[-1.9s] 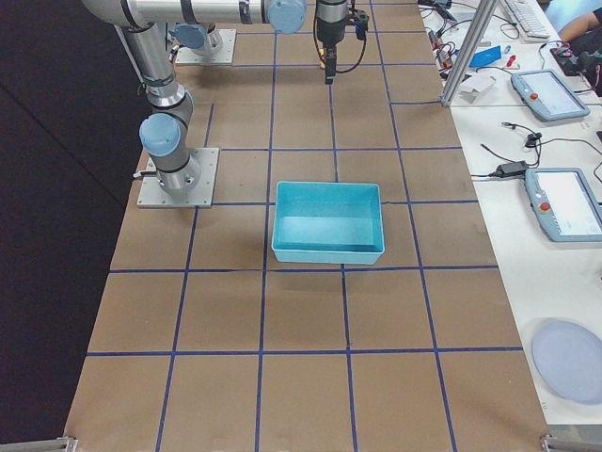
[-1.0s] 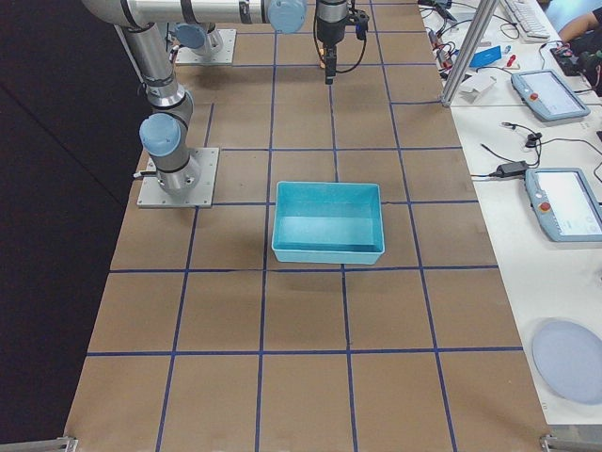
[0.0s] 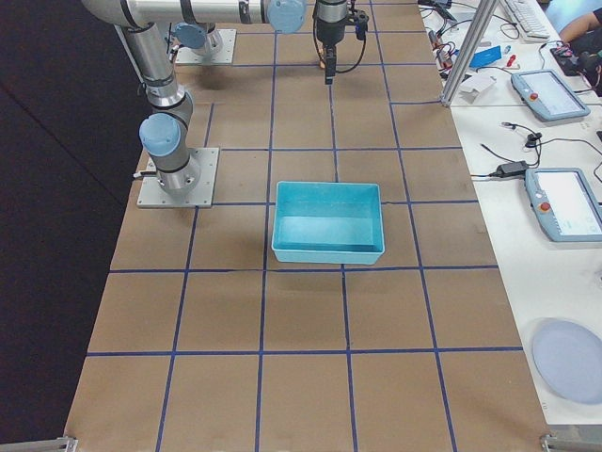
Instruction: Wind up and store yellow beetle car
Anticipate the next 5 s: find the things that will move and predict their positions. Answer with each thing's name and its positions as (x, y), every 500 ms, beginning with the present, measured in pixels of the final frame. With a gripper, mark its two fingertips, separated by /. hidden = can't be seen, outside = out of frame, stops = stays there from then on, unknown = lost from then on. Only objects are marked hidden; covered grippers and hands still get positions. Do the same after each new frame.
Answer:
robot's left gripper: (332, 24)/(318, 30) (336, 41)/(319, 45) (337, 50)/(320, 51) (335, 52)/(319, 52) (332, 53)/(322, 53) (332, 53)/(323, 53) (332, 51)/(324, 51) (332, 49)/(323, 49) stops

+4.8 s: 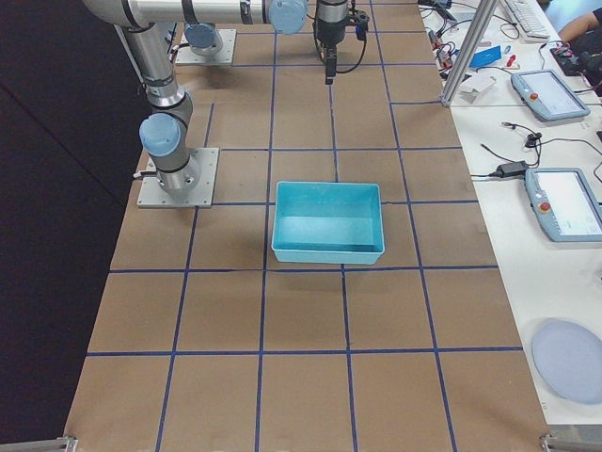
robot's left gripper: (330, 45)/(321, 46) (329, 45)/(321, 45) (329, 43)/(321, 44) (329, 41)/(321, 41) (329, 39)/(321, 39) (329, 38)/(321, 39) (329, 37)/(321, 37) (329, 36)/(321, 36) (328, 33)/(320, 33) stops

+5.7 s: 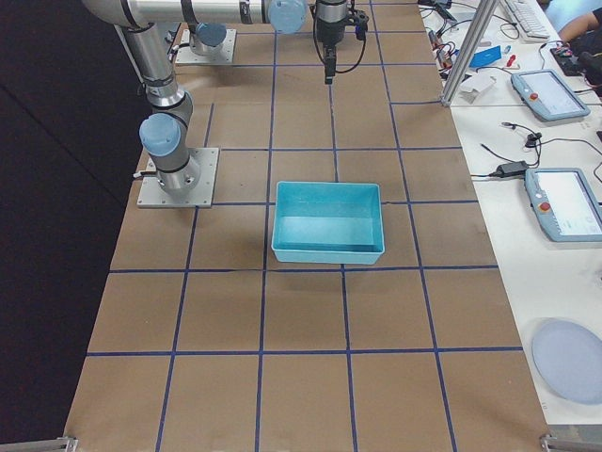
yellow beetle toy car: hidden hidden (323, 46) (323, 56) (324, 76) (325, 96) (327, 117) (327, 129) stops
robot's left gripper: (326, 28)/(318, 28) (328, 25)/(317, 25) (332, 22)/(314, 22) (332, 20)/(314, 21) (332, 20)/(314, 20) (332, 20)/(314, 20) (331, 16)/(313, 17) (327, 8)/(309, 11) outside outside outside
robot's right gripper: (327, 64)/(328, 83) (327, 64)/(328, 83) (327, 64)/(328, 83) (327, 64)/(328, 83) (327, 64)/(328, 83) (327, 64)/(328, 83) (327, 64)/(328, 83) (327, 64)/(328, 83) (327, 64)/(328, 83) (323, 67)/(330, 85) (321, 80)/(338, 95)

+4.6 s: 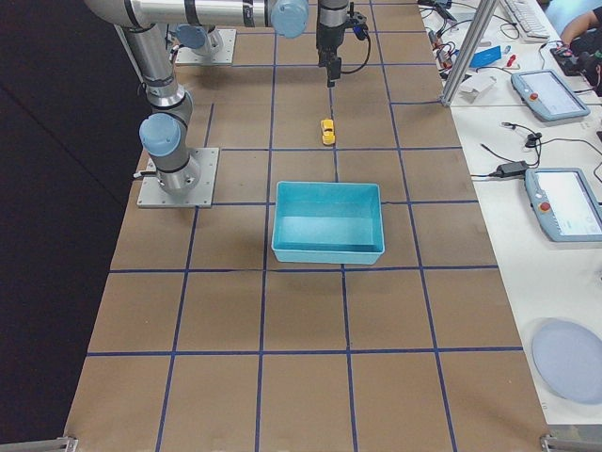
yellow beetle toy car: (327, 132) (327, 132) (327, 132) (327, 132) (329, 131) (332, 129) (338, 125) (337, 150) (336, 178) (331, 200) (320, 215)
robot's right gripper: (322, 67)/(330, 86) (322, 82)/(340, 97) (325, 99)/(349, 107) (324, 121)/(347, 122) (322, 126)/(344, 124) (324, 129)/(339, 128) (330, 125)/(343, 123) (345, 130)/(359, 130) (348, 163)/(363, 168) (331, 195)/(339, 207) (322, 213)/(324, 226)

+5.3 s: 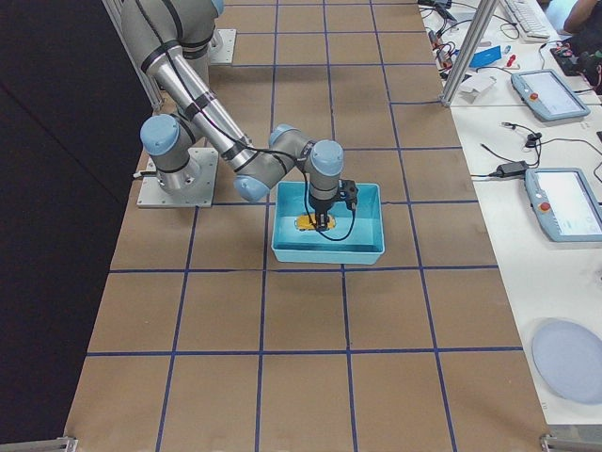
robot's right gripper: (318, 216)/(319, 230) (317, 219)/(317, 233) (318, 212)/(319, 236) (324, 194)/(325, 220) (317, 150)/(318, 177) (325, 99)/(324, 122) (331, 63)/(331, 82) (329, 63)/(330, 82) (331, 59)/(332, 78) stops

